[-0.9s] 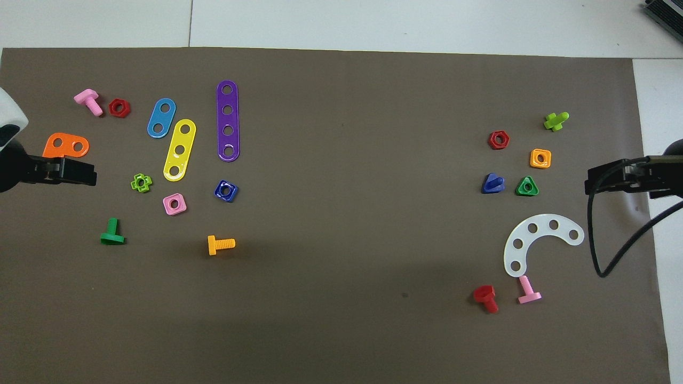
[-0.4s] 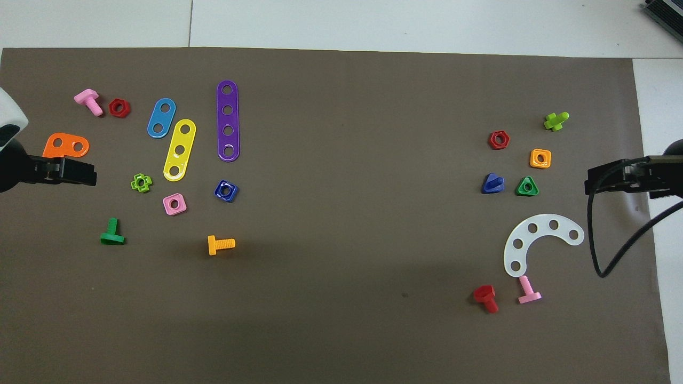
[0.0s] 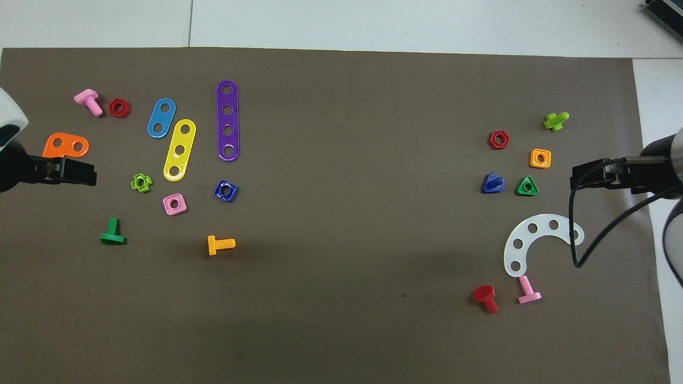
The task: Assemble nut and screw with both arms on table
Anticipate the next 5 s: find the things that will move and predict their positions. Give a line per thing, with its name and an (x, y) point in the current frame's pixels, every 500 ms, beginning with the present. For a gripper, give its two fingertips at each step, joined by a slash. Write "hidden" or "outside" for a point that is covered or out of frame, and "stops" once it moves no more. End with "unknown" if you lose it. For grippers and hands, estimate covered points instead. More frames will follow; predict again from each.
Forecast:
blue triangular-head screw: (493, 185) (493, 185) (493, 185) (493, 185) (493, 185) (494, 180) (485, 156) hidden hidden hidden hidden
robot's left gripper: (89, 177)/(33, 176) (98, 183)/(42, 181) (133, 188)/(81, 188) (194, 165)/(151, 162) (230, 184)/(197, 170) (240, 195)/(212, 176) (238, 199)/(212, 179) (238, 200)/(213, 181) (235, 198)/(215, 183) (232, 195)/(218, 185) (229, 189)/(213, 181)
robot's right gripper: (614, 181)/(559, 179) (534, 153)/(492, 158) (514, 177)/(480, 186) (506, 182)/(489, 188) (506, 183)/(491, 188) (501, 182)/(494, 184) (469, 153)/(461, 154) (353, 165)/(345, 165) (313, 176)/(305, 175) (313, 181)/(305, 180) (328, 173)/(300, 169)

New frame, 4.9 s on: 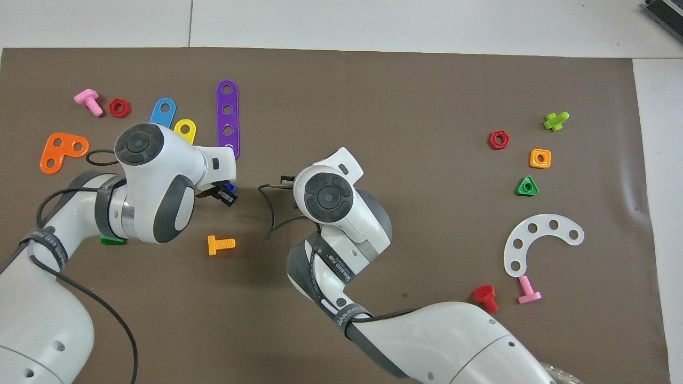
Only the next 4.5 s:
blue square nut: (227, 190) (248, 179) (293, 178) (307, 178) (308, 179) stops
robot's left gripper: (229, 191)/(213, 183) (255, 180)/(236, 179) (302, 177)/(283, 178) (317, 177)/(297, 179) (317, 176)/(298, 178) (321, 180)/(302, 182) (323, 178)/(293, 180) (280, 147)/(241, 154) (148, 137)/(101, 142) (119, 151)/(65, 154)
robot's right gripper: (322, 179)/(299, 176) (416, 136)/(373, 126) (532, 127)/(482, 119) (626, 155)/(568, 143) (634, 180)/(576, 172) (626, 181)/(569, 174) (629, 180)/(571, 174) stops

